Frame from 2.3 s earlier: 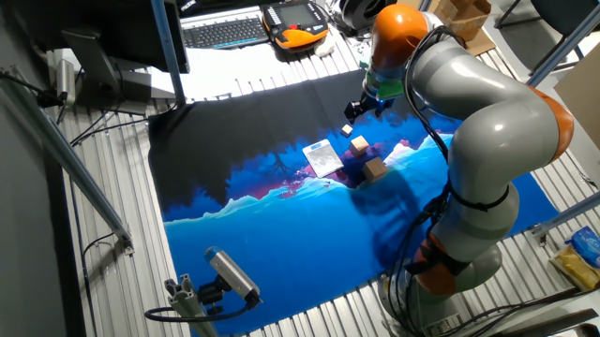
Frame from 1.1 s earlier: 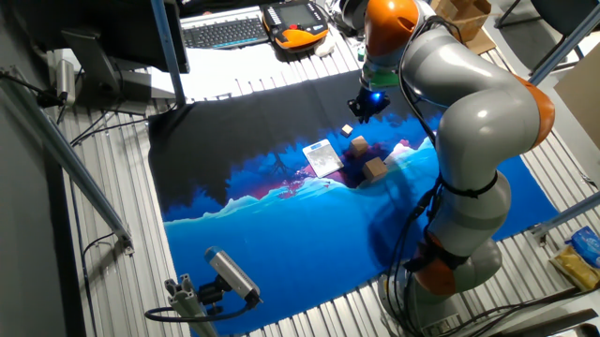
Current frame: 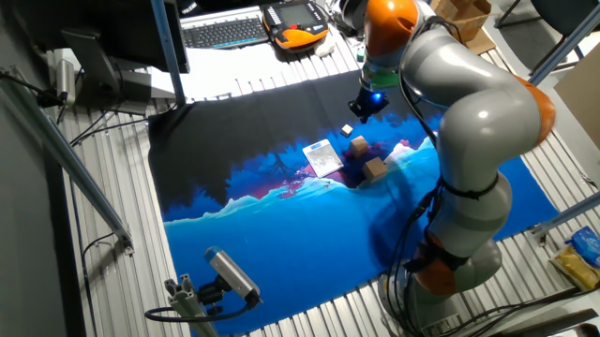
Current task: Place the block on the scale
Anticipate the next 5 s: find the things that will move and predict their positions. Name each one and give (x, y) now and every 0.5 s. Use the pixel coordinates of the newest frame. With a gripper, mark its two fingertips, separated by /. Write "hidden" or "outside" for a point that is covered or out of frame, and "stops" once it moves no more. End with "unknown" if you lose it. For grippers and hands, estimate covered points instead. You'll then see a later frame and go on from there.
gripper: (362, 120)/(362, 120) (362, 120)/(362, 120) (363, 120)/(363, 120) (362, 120)/(362, 120) (365, 121)/(367, 120) (366, 130)/(375, 127) (365, 144)/(379, 137) (364, 152)/(381, 144) stops

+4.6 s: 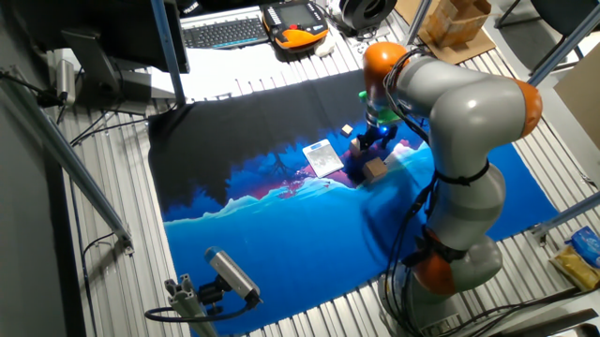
large wooden block: (375, 169) (375, 169) (375, 169) (375, 169) (375, 169) (375, 169) (376, 169) (376, 166) (372, 159) stops
gripper: (365, 152)/(381, 147) (364, 152)/(382, 146) (364, 157)/(381, 152) (365, 161)/(382, 156) (365, 165)/(383, 160) (367, 166)/(382, 161) (367, 168)/(381, 163) (368, 161)/(381, 156) (364, 154)/(379, 152) stops

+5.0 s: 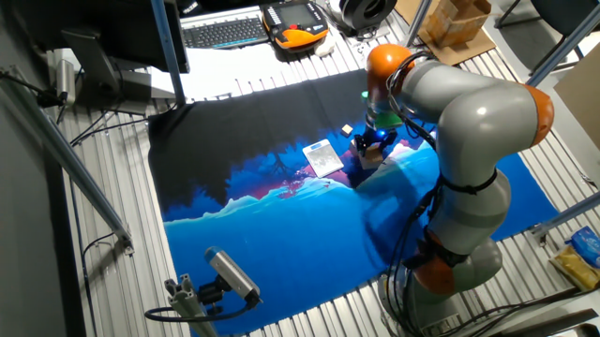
large wooden block: (370, 156) (369, 156) (361, 154) (367, 155) (367, 155) (367, 155) (352, 152) (338, 154) (330, 155) stops
gripper: (362, 153)/(378, 151) (361, 151)/(377, 152) (353, 149)/(369, 150) (359, 150)/(375, 150) (360, 151)/(375, 150) (359, 150)/(374, 150) (347, 145)/(363, 147) (332, 145)/(347, 149) (325, 146)/(340, 150) (322, 147)/(337, 151) (320, 148)/(335, 153)

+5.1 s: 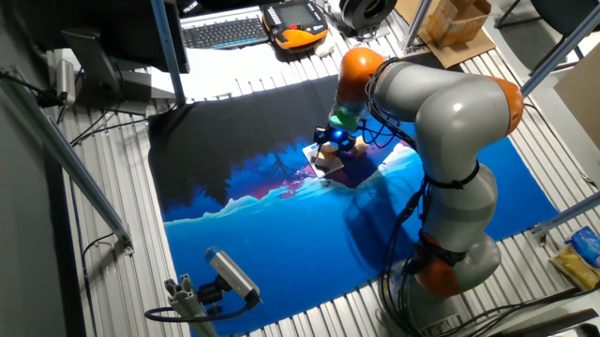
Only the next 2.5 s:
gripper: (320, 148)/(335, 153) (320, 148)/(335, 152) (320, 148)/(335, 152) (319, 147)/(336, 152) (324, 142)/(342, 148) (336, 140)/(348, 141)

